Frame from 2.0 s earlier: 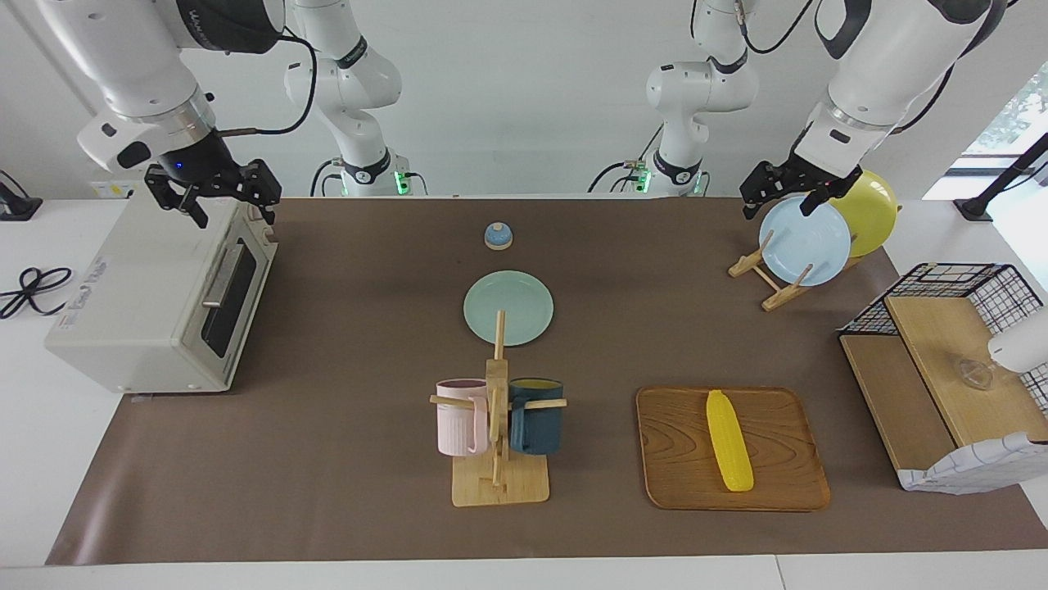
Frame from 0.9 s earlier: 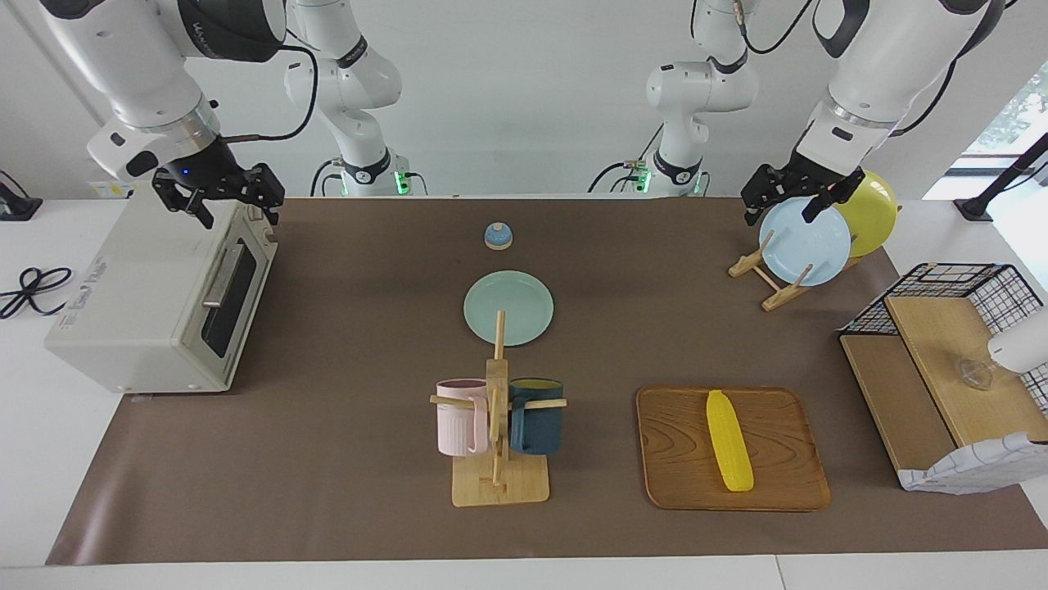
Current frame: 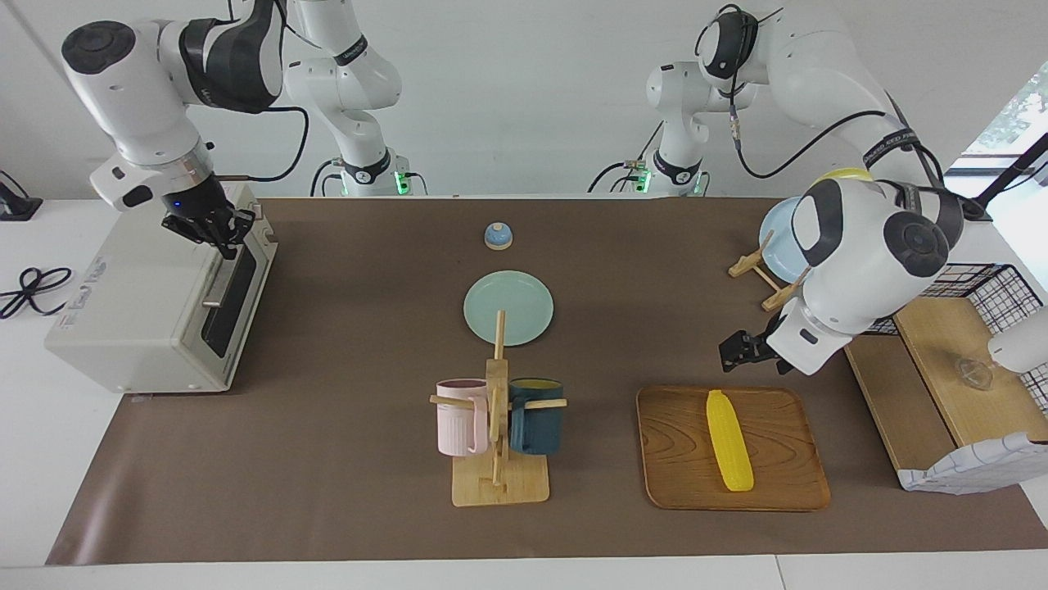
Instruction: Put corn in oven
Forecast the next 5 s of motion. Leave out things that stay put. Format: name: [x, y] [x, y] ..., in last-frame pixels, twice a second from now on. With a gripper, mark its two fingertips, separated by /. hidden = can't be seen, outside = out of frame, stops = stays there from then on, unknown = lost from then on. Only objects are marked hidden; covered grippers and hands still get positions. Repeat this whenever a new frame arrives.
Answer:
yellow corn cob: [729, 439] [729, 439] [729, 439] [729, 439] [730, 439] [729, 438] [691, 328] [587, 270] [532, 280] [512, 299] [511, 308]
oven door with glass window: [229, 300] [229, 300] [230, 300] [231, 300] [243, 303] [254, 306] [279, 319] [287, 323] stops
robot's left gripper: [726, 397]/[775, 398] [725, 429]/[774, 431] [714, 442]/[762, 445] [710, 444]/[758, 448] [718, 447]/[747, 449] [722, 423]/[750, 423] [653, 309]/[681, 308] [557, 267]/[583, 267] [500, 290]/[525, 291] [490, 307]/[515, 307] [489, 305]/[530, 307]
robot's right gripper: [226, 253]/[227, 253] [228, 266]/[228, 266] [229, 266]/[230, 267] [234, 269]/[235, 269] [269, 278]/[269, 278] [310, 303]/[310, 303] [327, 324]/[328, 324] [338, 334]/[339, 334] [348, 334]/[362, 333] [331, 331]/[377, 328] [332, 330]/[378, 327]

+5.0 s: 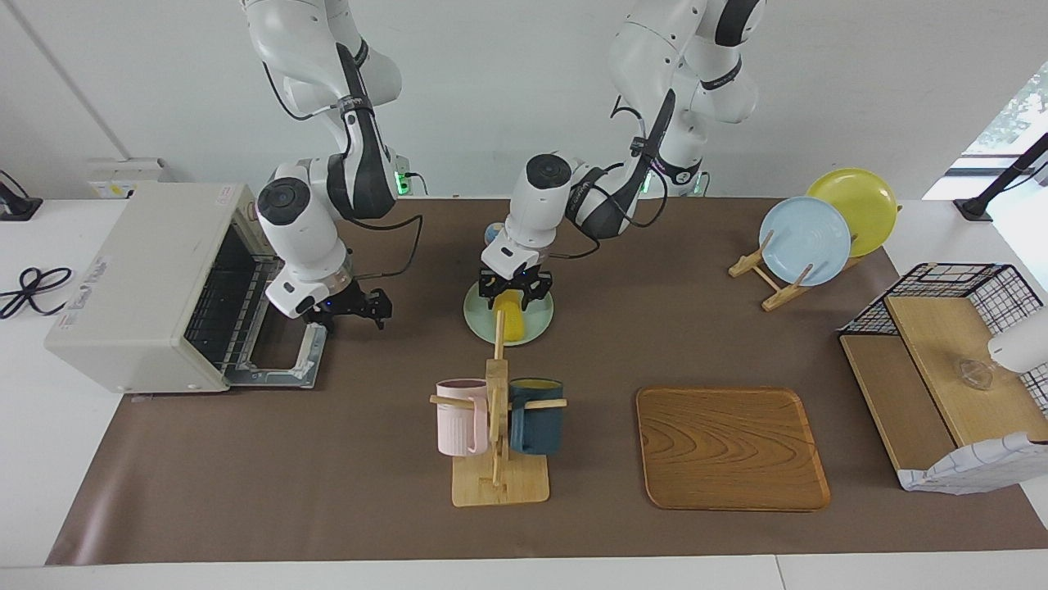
yellow corn cob: [511, 308] [511, 308] [511, 308] [511, 308] [511, 308] [509, 307] [487, 301] [422, 298] [307, 295] [256, 301] [216, 307]
pale green plate: [508, 308] [508, 308] [508, 308] [508, 308] [508, 308] [506, 307] [486, 303] [424, 300] [320, 299] [269, 302] [228, 305]
robot's left gripper: [488, 306]/[528, 307] [582, 288]/[627, 282] [713, 263]/[759, 256] [739, 227]/[788, 220] [743, 224]/[792, 218] [746, 223]/[797, 221] [752, 225]/[803, 222] [751, 225]/[802, 222] [753, 225]/[804, 222] stops
robot's right gripper: [332, 330]/[378, 327] [345, 320]/[393, 315] [455, 292]/[503, 287] [551, 303]/[593, 299] [548, 313]/[571, 312] [546, 306]/[557, 305] [531, 301]/[531, 301] [447, 298]/[448, 298] [344, 276]/[345, 276] [289, 290]/[290, 290] [274, 294]/[275, 293]

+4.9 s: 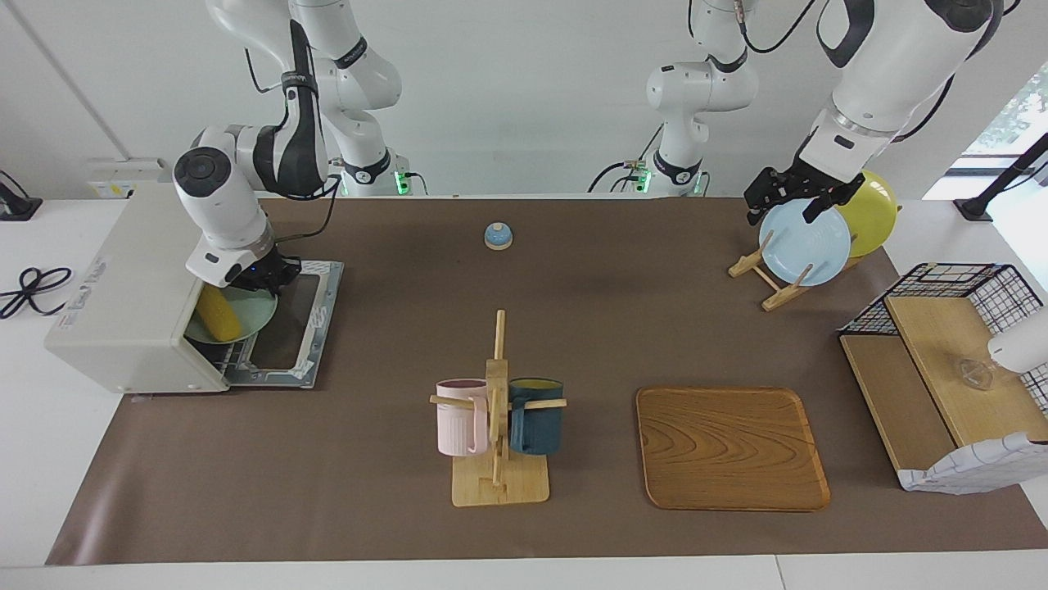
yellow corn cob: [215, 306] [222, 308] [228, 307] [229, 306] [229, 306] [229, 306] [221, 306] [203, 307] [191, 308] stops
pale green plate: [228, 305] [229, 305] [231, 305] [231, 305] [231, 305] [231, 305] [221, 303] [203, 303] [191, 305] stops
oven door with glass window: [287, 323] [287, 323] [287, 323] [287, 323] [287, 323] [287, 323] [277, 317] [252, 307] [232, 301] stops
robot's right gripper: [274, 294]/[275, 294] [273, 293]/[279, 292] [272, 297]/[287, 294] [331, 314]/[331, 314] [338, 330]/[339, 330] [332, 328]/[333, 328] [328, 316]/[328, 316] [266, 281]/[266, 281] [234, 273]/[234, 273] [212, 254]/[225, 251] [201, 236]/[261, 223]

